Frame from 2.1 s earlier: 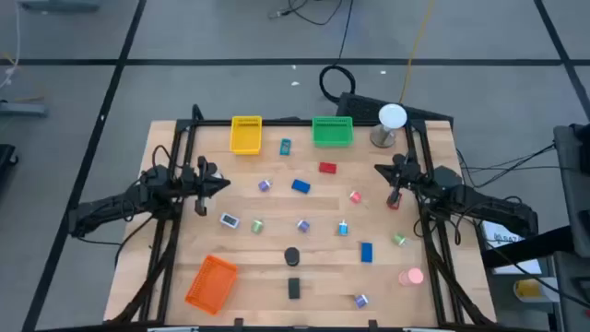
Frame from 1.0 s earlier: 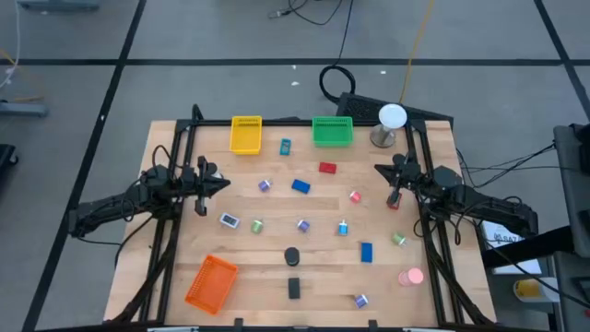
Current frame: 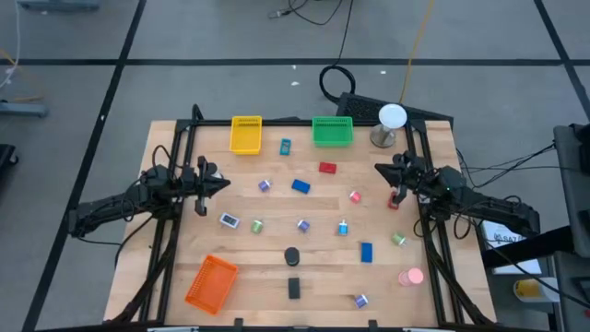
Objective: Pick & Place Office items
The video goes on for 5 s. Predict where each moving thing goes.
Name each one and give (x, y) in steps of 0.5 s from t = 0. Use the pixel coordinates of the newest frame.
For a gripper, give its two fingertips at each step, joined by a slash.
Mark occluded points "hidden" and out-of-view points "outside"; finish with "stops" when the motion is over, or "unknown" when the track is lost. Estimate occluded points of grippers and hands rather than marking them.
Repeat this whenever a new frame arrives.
robot's left gripper: (231, 183)/(231, 183) (231, 183)/(231, 183) (231, 183)/(231, 183) (231, 183)/(231, 183) (227, 178)/(227, 179) (225, 176)/(225, 176) (223, 175)/(223, 175) (231, 160)/(231, 161) (232, 153)/(232, 153) (213, 159)/(221, 161) (204, 163)/(220, 169)
robot's right gripper: (373, 169)/(373, 169) (371, 172)/(371, 172) (374, 163)/(374, 163) (376, 159)/(376, 159) (387, 150)/(387, 150) (354, 152)/(354, 152) (333, 155)/(333, 155) (326, 155)/(326, 155) (327, 158)/(327, 158) stops

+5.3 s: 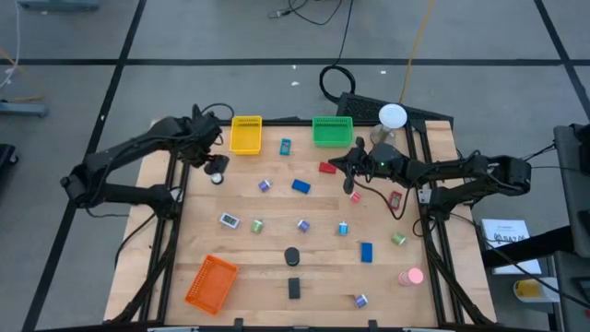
small bottle with black cap: (215, 173) (218, 173) (218, 174) (218, 174) (230, 134) (245, 122) (243, 124) (244, 126) (244, 126) (245, 126) hidden
robot's left gripper: (203, 166)/(218, 171) (204, 168)/(219, 174) (209, 167)/(223, 172) (211, 168)/(222, 171) (221, 125)/(232, 128) (240, 118)/(249, 122) (237, 120)/(247, 125) (236, 119)/(247, 125) (231, 114)/(242, 121) (231, 107)/(242, 115) (259, 122)/(261, 126)

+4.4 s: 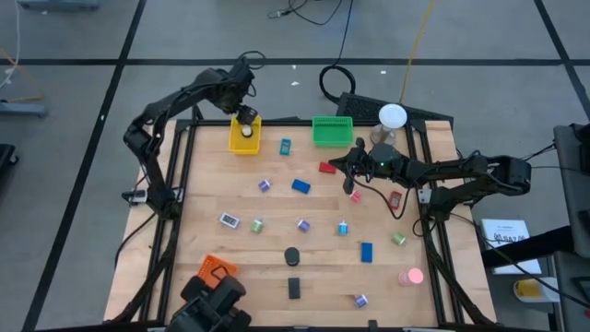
red rectangular block: (327, 168) (327, 168) (327, 168) (327, 168) (327, 168) (327, 168) (327, 168) (327, 168) (327, 168) (326, 163) (335, 143)
robot's left gripper: (230, 109)/(241, 117) (251, 116)/(256, 120) (283, 147)/(284, 148) (284, 151)/(285, 151) (282, 155)/(282, 156) stops
robot's right gripper: (328, 162)/(328, 162) (329, 163)/(329, 163) (330, 164)/(330, 164) (329, 165)/(329, 165) (331, 160)/(331, 159) (331, 167)/(335, 161) (326, 174)/(330, 161) (325, 173)/(328, 160) (325, 175)/(327, 166) (324, 168)/(328, 161) (334, 149)/(339, 143)

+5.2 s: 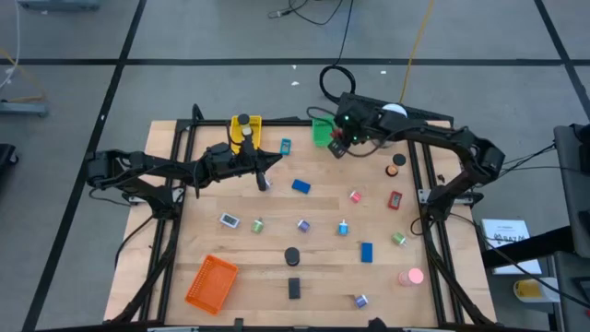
red rectangular block: (338, 135) (333, 118) (336, 113) (332, 122) (330, 128) stops
robot's right gripper: (333, 139)/(339, 134) (328, 121)/(336, 117) (328, 119)/(335, 117) (328, 130)/(334, 125) (325, 131)/(327, 124) (325, 134)/(326, 126) (325, 135)/(327, 125) (326, 126)/(327, 117) (328, 141)/(329, 140) (345, 160)/(346, 160) (342, 165)/(342, 165)

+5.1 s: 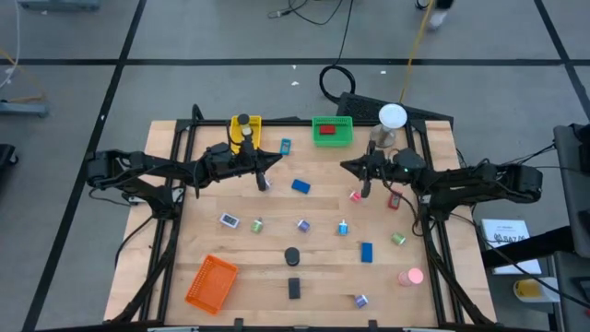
small pink and white sharpener: (355, 196) hidden hidden (355, 196) (355, 196) hidden hidden hidden (355, 196) (346, 190) (341, 190)
robot's left gripper: (282, 155)/(283, 156) (282, 155)/(282, 156) (282, 155)/(282, 156) (282, 155)/(282, 156) (282, 155)/(282, 156) (282, 154)/(283, 155) (283, 156)/(283, 157) (282, 161)/(282, 161) (281, 162)/(282, 162) (280, 167)/(281, 167) (281, 172)/(281, 173)
robot's right gripper: (340, 164)/(340, 164) (333, 177)/(333, 177) (332, 185)/(332, 185) (342, 182)/(342, 182) (336, 193)/(336, 192) (351, 206)/(354, 201) (356, 197)/(364, 190) (354, 202)/(361, 195) (355, 202)/(359, 197) (345, 196)/(346, 193) (342, 197)/(348, 187)

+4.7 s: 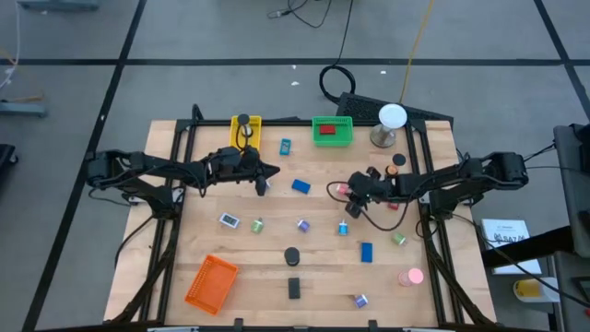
small pink and white sharpener: (343, 189) (340, 191) (334, 190) (319, 183) (314, 182) (313, 183) (310, 182) hidden hidden hidden hidden
robot's left gripper: (280, 169)/(280, 170) (281, 173)/(281, 174) (281, 173)/(281, 174) (283, 177)/(287, 180) (302, 179)/(309, 185) (316, 183)/(322, 187) (316, 180)/(319, 182) (290, 183)/(293, 188) (235, 238)/(235, 246) (209, 274)/(209, 283) (204, 283)/(203, 293)
robot's right gripper: (344, 195)/(347, 189) (339, 197)/(344, 188) (330, 195)/(333, 189) (312, 182)/(314, 175) (310, 186)/(312, 179) (310, 186)/(312, 178) (310, 188)/(313, 178) (316, 177)/(321, 166) (320, 174)/(320, 174) (323, 178)/(323, 177) (322, 180)/(322, 180)

